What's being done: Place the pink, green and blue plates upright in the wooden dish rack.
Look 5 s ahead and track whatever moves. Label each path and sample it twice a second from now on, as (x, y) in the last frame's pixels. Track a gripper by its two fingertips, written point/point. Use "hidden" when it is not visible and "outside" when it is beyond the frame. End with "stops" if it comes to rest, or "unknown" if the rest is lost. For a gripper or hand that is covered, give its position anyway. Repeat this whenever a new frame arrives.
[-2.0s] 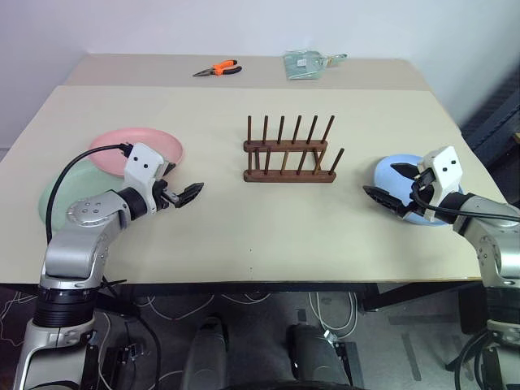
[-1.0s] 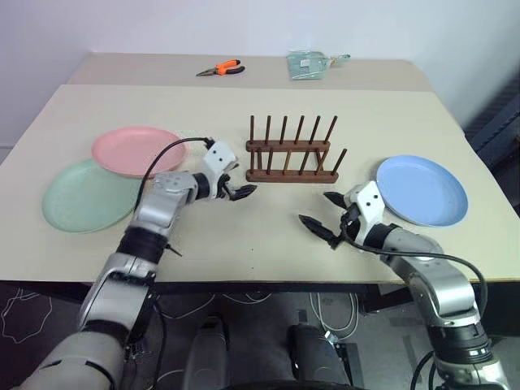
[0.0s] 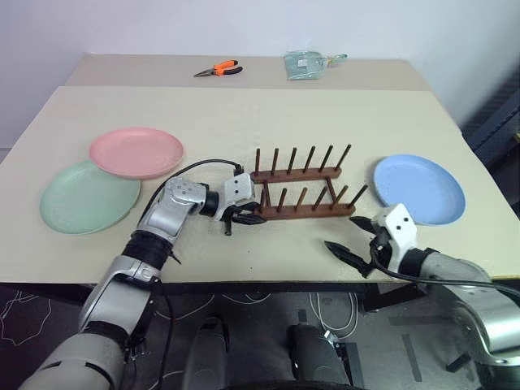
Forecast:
wooden dish rack: (304, 186) (303, 190) (308, 188) (304, 165) (303, 156) stops
pink plate: (136, 153) (135, 153) (143, 152) (141, 153) (138, 154) (142, 152) (144, 151) (153, 133) (263, 91) (311, 77) (329, 77)
left gripper: (267, 220)/(261, 205) (235, 233)/(231, 218) (270, 232)/(267, 224) (274, 198)/(271, 195) (253, 187)/(244, 182) (122, 149)/(98, 153) (109, 159)/(88, 163) (119, 144)/(110, 147) (222, 86)/(217, 86) (244, 65)/(229, 67) (227, 59)/(193, 64)
right gripper: (323, 241)/(349, 218) (342, 241)/(351, 232) (343, 224)/(347, 221) (338, 199)/(342, 195) (326, 197)/(335, 195) (314, 204)/(333, 202) (312, 202)/(334, 201) (319, 202)/(340, 200) (290, 163)/(310, 123) (290, 146)/(301, 113) (313, 121)/(316, 114)

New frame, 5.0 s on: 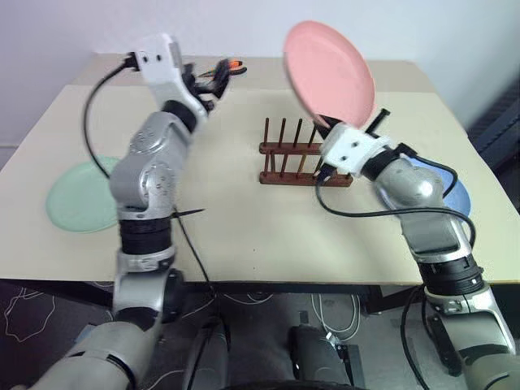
pink plate: (329, 77) (349, 75) (353, 115) (352, 131) stops
green plate: (96, 193) (95, 194) (93, 195) (90, 196) (90, 197) (121, 178) (189, 137) (258, 96) (265, 107) (321, 69) (317, 97)
left gripper: (227, 59)/(193, 64) (262, 159)/(237, 139) (276, 180)/(253, 156) (215, 173)/(185, 158) (95, 170)/(62, 175) (88, 181)/(64, 186) (148, 130)/(134, 133) (209, 79)/(204, 80) (200, 46)/(171, 60) (237, 167)/(215, 154) (254, 184)/(234, 167)
right gripper: (313, 121)/(316, 114) (343, 85)/(352, 85) (349, 100)/(363, 99) (344, 106)/(374, 84) (299, 147)/(328, 100) (265, 189)/(277, 153) (269, 167)/(274, 142) (272, 145)/(271, 132) (274, 146)/(272, 141) (307, 107)/(314, 108) (304, 120)/(310, 120)

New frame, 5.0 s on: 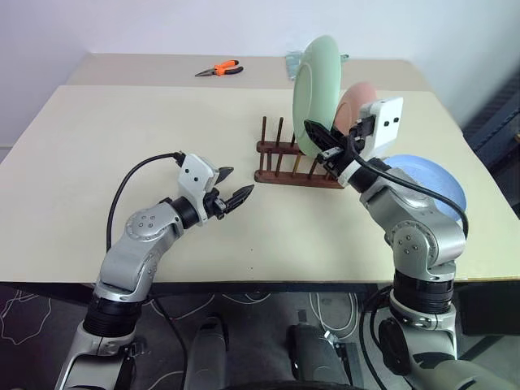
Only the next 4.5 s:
green plate: (317, 97) (315, 122) (316, 128) (313, 128) stops
blue plate: (421, 191) (420, 190) (423, 191) (404, 149) (378, 83) (352, 17) (302, 48) (272, 106) (275, 126) (272, 125)
left gripper: (254, 184)/(234, 167) (257, 189)/(237, 172) (263, 193)/(244, 175) (259, 192)/(240, 174) (241, 185)/(221, 168) (223, 177)/(202, 162) (217, 179)/(196, 163) (216, 181)/(195, 165) (225, 190)/(206, 174) (229, 197)/(211, 180)
right gripper: (304, 120)/(310, 120) (299, 118)/(328, 104) (407, 79)/(461, 60) (402, 94)/(446, 80) (373, 52)/(402, 44) (345, 9)/(358, 7) (296, 30)/(305, 30) (264, 80)/(271, 80) (266, 49)/(298, 47) (370, 171)/(400, 150)

